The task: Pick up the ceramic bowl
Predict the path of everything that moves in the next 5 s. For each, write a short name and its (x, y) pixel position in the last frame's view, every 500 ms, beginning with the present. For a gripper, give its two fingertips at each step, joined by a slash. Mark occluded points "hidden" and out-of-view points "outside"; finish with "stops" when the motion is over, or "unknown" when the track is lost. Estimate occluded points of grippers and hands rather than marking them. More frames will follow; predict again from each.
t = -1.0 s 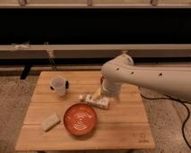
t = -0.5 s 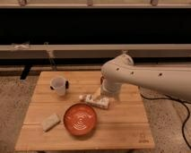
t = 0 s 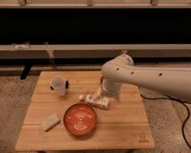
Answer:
red ceramic bowl: (80, 119) (80, 119) (80, 119) (80, 119) (80, 119) (80, 119) (80, 119) (80, 119) (79, 119) (80, 116) (79, 112)
robot's right gripper: (95, 100)/(117, 101) (95, 100)/(117, 101) (95, 100)/(117, 101) (93, 103)/(114, 103) (85, 114)/(106, 113) (82, 119)/(103, 117) (83, 120)/(103, 118) (85, 120)/(103, 119) (90, 120)/(97, 119) (94, 114)/(95, 114) (95, 110)/(96, 110)

